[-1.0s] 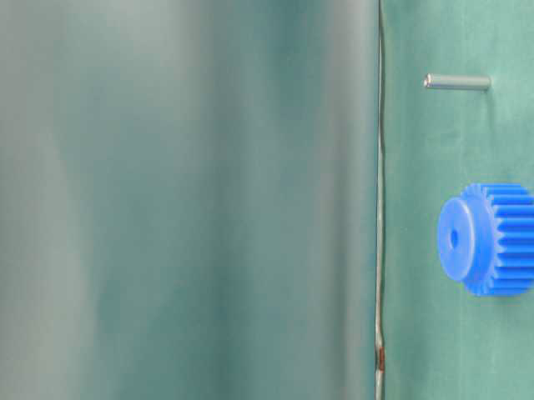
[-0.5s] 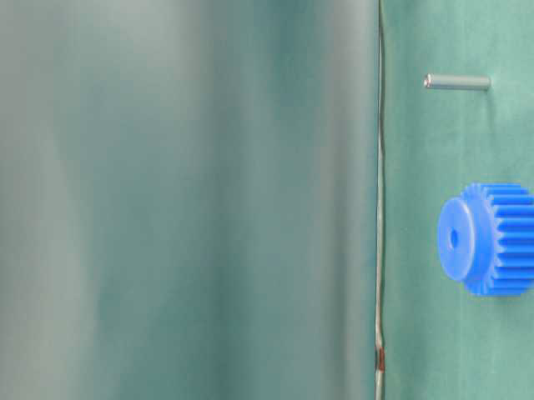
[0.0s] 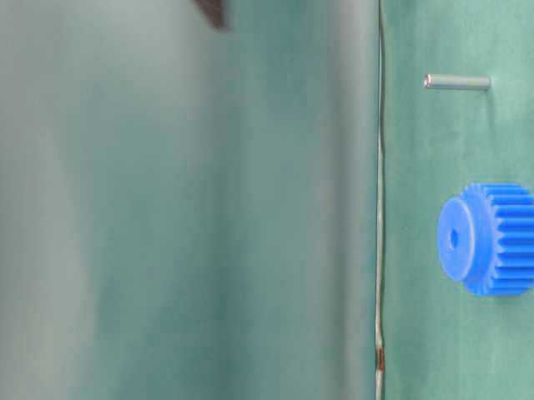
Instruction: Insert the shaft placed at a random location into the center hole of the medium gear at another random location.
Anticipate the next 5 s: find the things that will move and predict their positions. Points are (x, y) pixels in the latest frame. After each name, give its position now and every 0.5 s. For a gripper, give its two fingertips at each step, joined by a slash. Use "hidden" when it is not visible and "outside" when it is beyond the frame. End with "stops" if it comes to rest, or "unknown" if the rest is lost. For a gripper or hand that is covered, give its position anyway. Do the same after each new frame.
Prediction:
metal shaft: (457, 82) (457, 82) (457, 82) (456, 82) (436, 83) (363, 86) (364, 106) (378, 190) (382, 250) (394, 249) (420, 247)
black robot gripper: (224, 29)/(225, 28) (386, 87)/(367, 83) (433, 92)/(410, 85) (432, 91)/(426, 88) (412, 91)/(407, 89) (339, 95)/(337, 92) (339, 115)/(337, 112) (347, 199)/(345, 196) (350, 259)/(347, 254) (362, 259)/(358, 254) (391, 259)/(386, 254)

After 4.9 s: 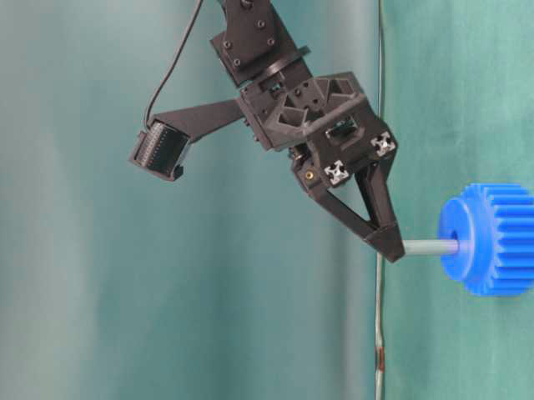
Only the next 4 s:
metal shaft: (426, 248) (395, 245) (407, 240) (440, 239) (465, 238) (475, 238) hidden (475, 238) (475, 238)
black robot gripper: (396, 260)/(391, 255) (365, 255)/(361, 250) (379, 251)/(374, 246) (413, 252)/(407, 247) (439, 248)/(433, 243) (448, 250)/(441, 245) (462, 257)/(436, 241) (351, 254)/(338, 236) (297, 228)/(291, 214)

